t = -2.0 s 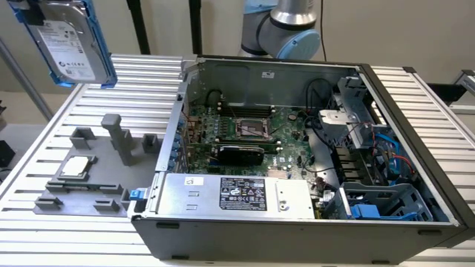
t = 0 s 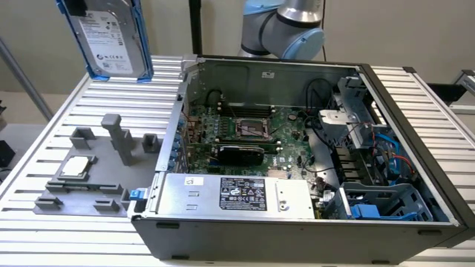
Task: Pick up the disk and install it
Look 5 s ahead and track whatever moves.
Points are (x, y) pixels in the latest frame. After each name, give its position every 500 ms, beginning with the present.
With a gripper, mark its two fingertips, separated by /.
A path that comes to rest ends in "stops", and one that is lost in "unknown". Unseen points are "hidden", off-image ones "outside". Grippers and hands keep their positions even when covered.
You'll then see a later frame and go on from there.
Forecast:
hard disk in blue caddy: (107, 37) (120, 38) (133, 38) (147, 40) (161, 42) (175, 44) (190, 46) (206, 48) (221, 50) (237, 53) (253, 56)
gripper: (94, 13)/(94, 13) (110, 14)/(110, 14) (126, 17)/(126, 17) (142, 19)/(142, 19) (158, 22)/(158, 22) (174, 25)/(174, 25) (190, 28)/(190, 28) (207, 31)/(207, 31) (224, 34)/(224, 34) (241, 38)/(241, 38) (258, 41)/(258, 41)

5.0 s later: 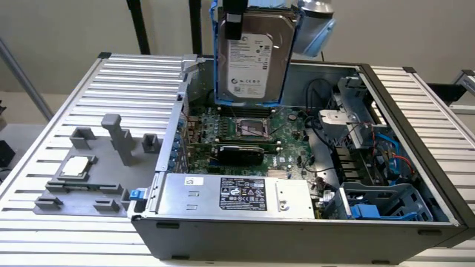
hard disk in blue caddy: (253, 56) (271, 60) (288, 64) (304, 68) (316, 74) (327, 81) (338, 89) (349, 98) (362, 106) (378, 115) (395, 122)
gripper: (258, 41)/(258, 41) (276, 45)/(276, 45) (294, 50)/(294, 50) (311, 54)/(311, 54) (325, 61)/(325, 61) (336, 68)/(336, 68) (347, 76)/(347, 76) (359, 85)/(359, 85) (372, 95)/(372, 95) (387, 105)/(387, 105) (406, 113)/(406, 113)

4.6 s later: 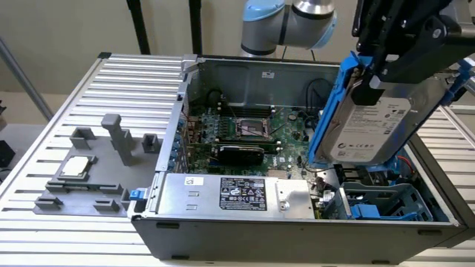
hard disk in blue caddy: (381, 117) (398, 123) (414, 129) (428, 135) (430, 136) (430, 137) (430, 137) (428, 140) (424, 144) (421, 148) (418, 152)
gripper: (390, 106)/(390, 106) (410, 114)/(410, 114) (432, 120)/(432, 120) (448, 125)/(448, 125) (450, 126)/(450, 126) (450, 126)/(450, 126) (450, 126)/(450, 126) (449, 128)/(449, 128) (445, 133)/(445, 133) (442, 138)/(442, 138) (440, 141)/(440, 141)

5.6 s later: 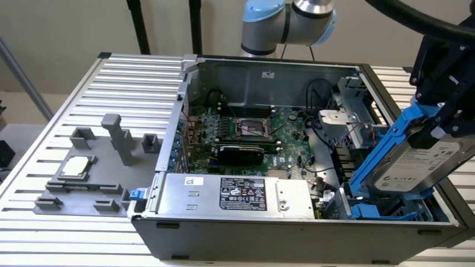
hard disk in blue caddy: (415, 156) (413, 158) (411, 159) (410, 161) (408, 163) (406, 166) (404, 169) (401, 171) (397, 176) (394, 181) (390, 185)
gripper: (438, 145)/(438, 145) (436, 147)/(436, 147) (434, 149)/(434, 149) (432, 151)/(432, 151) (431, 152)/(431, 152) (429, 154)/(429, 154) (425, 158)/(425, 158) (421, 162)/(421, 162) (416, 166)/(416, 166) (409, 170)/(409, 170) (405, 173)/(405, 173)

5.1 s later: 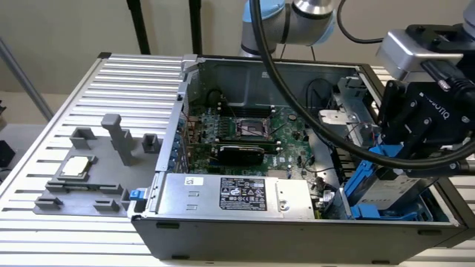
hard disk in blue caddy: (390, 186) (387, 189) (385, 192) (384, 194) (382, 195) (380, 198) (379, 200) (375, 206) (372, 209) stops
gripper: (404, 174)/(404, 174) (400, 177)/(400, 177) (397, 180)/(397, 180) (396, 182)/(396, 182) (395, 184)/(395, 184) (393, 186)/(393, 186) (390, 189)/(390, 189) (387, 191)/(387, 191) (378, 163)/(407, 214) stops

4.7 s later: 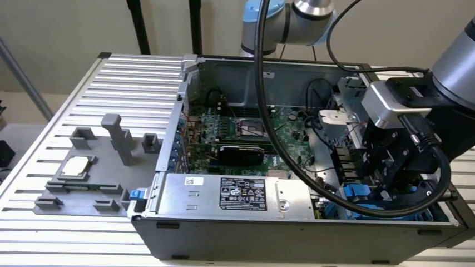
gripper: (380, 162)/(409, 214) (380, 162)/(409, 213) (380, 162)/(409, 213) (380, 162)/(409, 213) (383, 159)/(414, 210) (403, 179)/(403, 179) (415, 176)/(415, 176) (427, 176)/(427, 176) (432, 174)/(432, 174) (425, 171)/(425, 171) (421, 173)/(421, 173)

